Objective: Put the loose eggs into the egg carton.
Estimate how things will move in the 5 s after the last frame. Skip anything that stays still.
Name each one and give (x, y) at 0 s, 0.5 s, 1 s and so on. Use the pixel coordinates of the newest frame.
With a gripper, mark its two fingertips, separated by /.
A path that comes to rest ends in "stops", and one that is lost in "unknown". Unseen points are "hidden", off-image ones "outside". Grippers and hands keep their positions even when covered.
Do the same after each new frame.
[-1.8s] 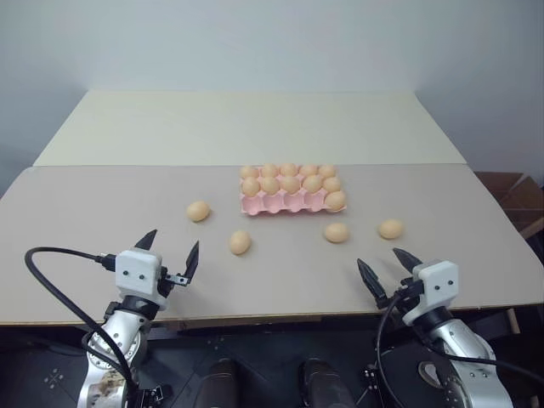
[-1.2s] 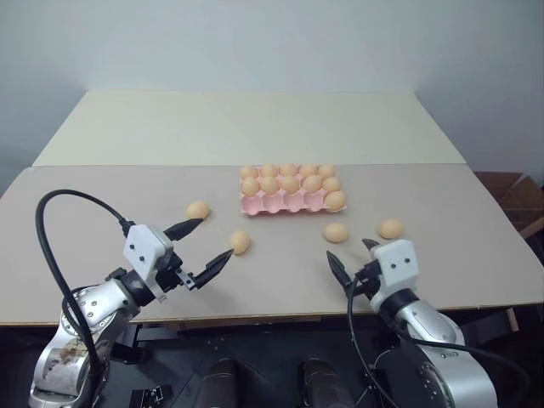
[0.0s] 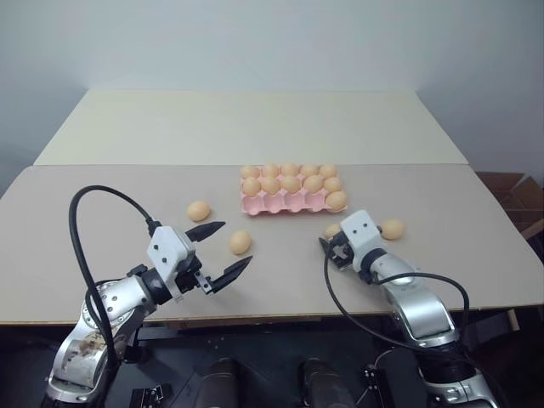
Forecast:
brown egg: (337, 233) (333, 214) (316, 191) (311, 195) (314, 200) (314, 200) (314, 200) (314, 200) (314, 200) (314, 200) hidden
brown egg: (392, 229) (392, 229) (392, 229) (392, 229) (392, 229) (392, 229) (392, 229) (392, 229) hidden (363, 200) (321, 194)
left gripper: (225, 223)/(252, 256) (226, 220)/(254, 252) (223, 214)/(252, 246) (218, 215)/(248, 246) (224, 215)/(253, 246) (241, 214)/(269, 248) (264, 215)/(286, 252) (270, 212)/(293, 252) (270, 213)/(293, 252) (251, 210)/(276, 246) (228, 219)/(255, 250)
right gripper: (319, 238)/(354, 226) (319, 218)/(345, 208) (303, 195)/(328, 186) (298, 194)/(324, 188) (294, 185)/(330, 178) (326, 230)/(364, 226) (371, 220)/(420, 218) (380, 218)/(420, 225) (380, 225)/(409, 228) (362, 211)/(387, 209) (310, 196)/(334, 188)

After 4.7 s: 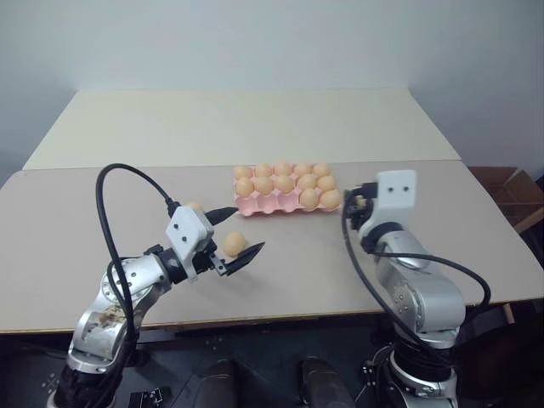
brown egg: (363, 200) (292, 190) (293, 195) (293, 200) stops
brown egg: (240, 242) (240, 242) (240, 242) (240, 242) (240, 242) (240, 242) (240, 241) (251, 221) (270, 198) (274, 202) (274, 202)
left gripper: (239, 208)/(265, 242) (221, 226)/(248, 255) (214, 227)/(243, 254) (208, 228)/(238, 253) (202, 230)/(236, 250) (214, 235)/(247, 251) (227, 234)/(254, 247) (240, 214)/(261, 224) (257, 191)/(280, 201) (257, 193)/(286, 207) (211, 197)/(249, 208)
right gripper: (349, 200)/(376, 196) (283, 193)/(306, 184) (282, 197)/(308, 184) (280, 201)/(310, 185) (297, 242)/(326, 217) (312, 273)/(339, 249) (310, 273)/(338, 249) (310, 268)/(340, 246) (308, 261)/(339, 240) (306, 260)/(337, 239) (304, 261)/(335, 240)

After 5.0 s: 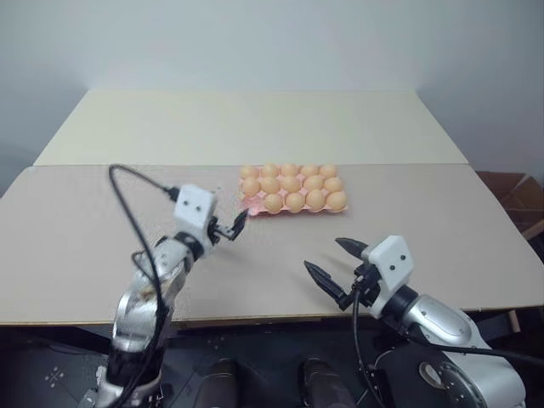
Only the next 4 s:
brown egg: hidden (198, 211) (198, 211) (200, 210) (230, 196) (249, 198) (251, 202) stops
left gripper: (211, 197)/(249, 208) (165, 228)/(207, 232) (172, 211)/(208, 215) (185, 207)/(211, 211) (218, 189)/(241, 196) (237, 190)/(259, 198) (237, 187)/(264, 198) (210, 193)/(245, 201) (156, 219)/(198, 218)
right gripper: (304, 261)/(335, 240) (291, 259)/(320, 236) (273, 243)/(304, 218) (270, 242)/(301, 218) (276, 243)/(307, 219) (283, 242)/(314, 221) (285, 242)/(316, 221) (302, 238)/(336, 221) (344, 227)/(380, 222)

